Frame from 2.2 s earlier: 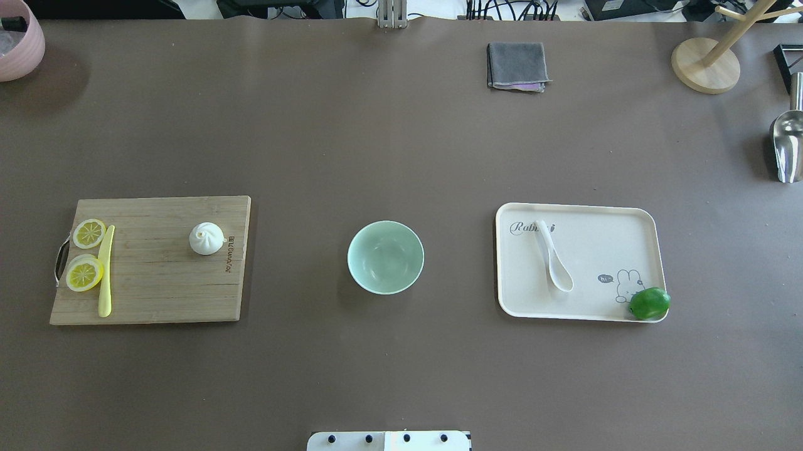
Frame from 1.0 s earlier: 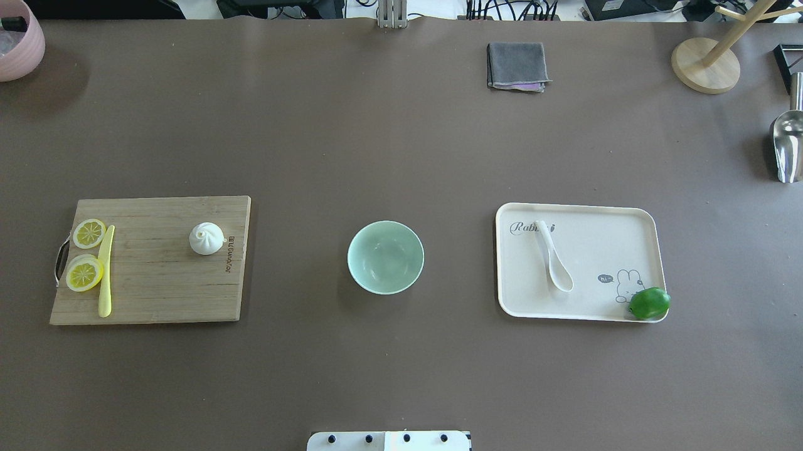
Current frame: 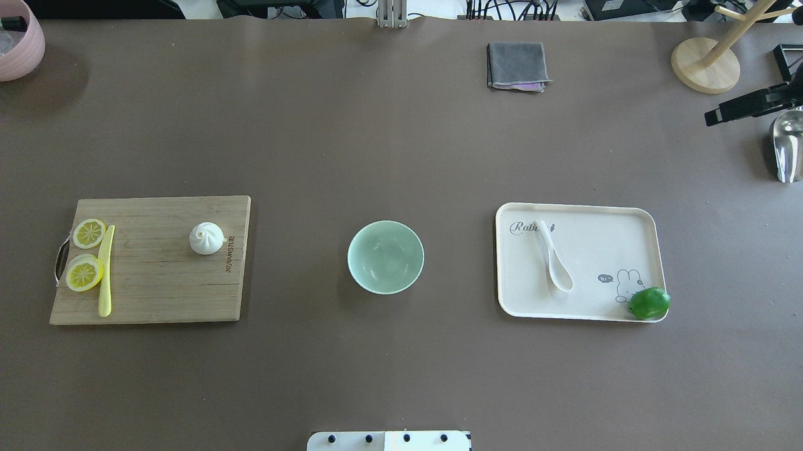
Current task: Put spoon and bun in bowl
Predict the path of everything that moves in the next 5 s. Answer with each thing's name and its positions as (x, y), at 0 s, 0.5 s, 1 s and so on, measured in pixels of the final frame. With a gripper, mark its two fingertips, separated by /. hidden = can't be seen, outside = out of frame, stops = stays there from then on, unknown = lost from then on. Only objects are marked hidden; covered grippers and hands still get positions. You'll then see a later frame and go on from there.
white ceramic spoon: (556, 259) (556, 259) (556, 259) (556, 259) (556, 259) (545, 257) (511, 251) (464, 244) hidden (391, 247) (391, 248)
robot's left gripper: outside outside/(24, 163) (14, 153)/(48, 171) (15, 154)/(49, 172) (15, 154)/(49, 173) (19, 157)/(52, 175) (23, 159)/(56, 178) (29, 164)/(62, 182) (31, 164)/(64, 182) (34, 164)/(66, 183) (48, 158)/(82, 174)
robot's right gripper: (701, 121)/(744, 111) (600, 163)/(647, 158) (550, 225)/(594, 215) (539, 248)/(572, 238) (535, 252)/(559, 245) (536, 245)/(544, 243) (498, 233)/(506, 233) (415, 227)/(422, 230) (394, 230)/(401, 234) (388, 234)/(401, 241) (373, 217)/(421, 236)

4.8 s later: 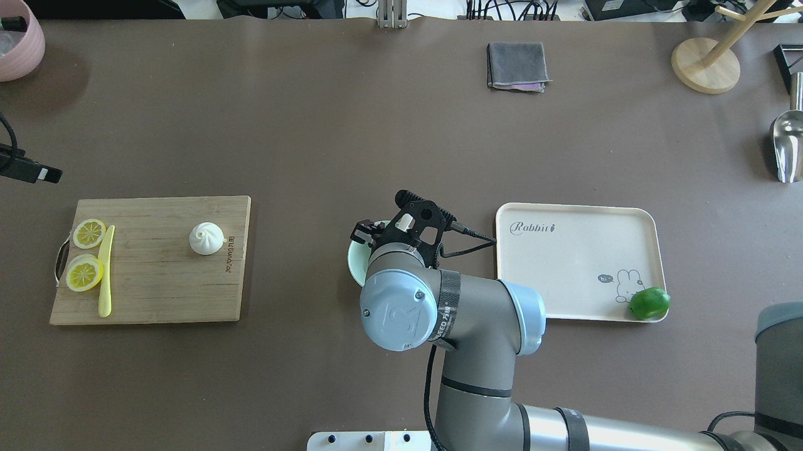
white steamed bun: (207, 238) (207, 238) (207, 238) (207, 238) (207, 238) (206, 237) (246, 231) (319, 244) (355, 252) (371, 260) (373, 261)
robot's left gripper: (36, 162)/(68, 180) (93, 163)/(131, 176) (163, 194)/(203, 205) (182, 216)/(221, 229) (191, 232)/(224, 245) (209, 236)/(216, 239) (254, 226)/(259, 227) (324, 247)/(328, 248) (365, 254)/(369, 254) (364, 251)/(396, 253) (328, 244)/(376, 250)
robot's right gripper: (377, 228)/(410, 243) (401, 194)/(452, 208) (512, 145)/(565, 142) (585, 142)/(635, 132) (600, 147)/(649, 136) (601, 145)/(650, 134) (635, 145)/(682, 132) (702, 143)/(746, 127) (744, 152)/(788, 136) (775, 177)/outside (799, 184)/outside

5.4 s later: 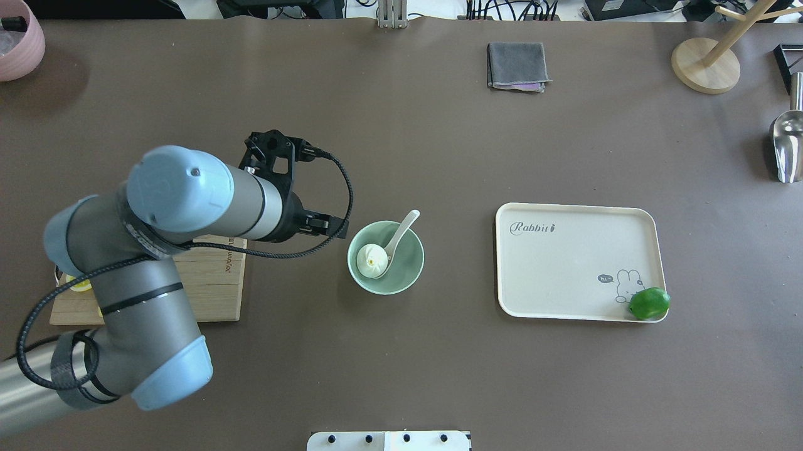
robot's left gripper: (223, 183)/(270, 197) (19, 112)/(65, 139) outside outside outside stops

